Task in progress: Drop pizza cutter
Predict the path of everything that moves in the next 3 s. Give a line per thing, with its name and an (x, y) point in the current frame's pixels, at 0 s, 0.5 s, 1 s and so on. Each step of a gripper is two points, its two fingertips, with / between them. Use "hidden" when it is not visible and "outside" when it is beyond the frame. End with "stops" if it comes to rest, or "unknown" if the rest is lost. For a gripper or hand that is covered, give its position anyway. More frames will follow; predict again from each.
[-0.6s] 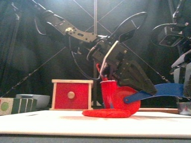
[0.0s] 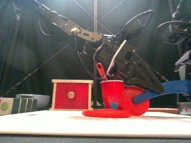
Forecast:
pizza cutter with red wheel and blue handle: (158, 94) (156, 81) (153, 72) (153, 69) (157, 73) (164, 82) (171, 91)
left gripper: (162, 92)/(158, 92) (159, 80)/(155, 80) (155, 70)/(150, 71) (150, 51)/(142, 58) (138, 45)/(131, 54) (121, 49)/(117, 57) (104, 54)/(103, 61)
right gripper: (190, 93)/(187, 91) (188, 78)/(183, 77) (185, 71)/(180, 69) (184, 68)/(179, 66) (185, 68)/(181, 67) (187, 72)/(184, 73) (189, 76)/(187, 78)

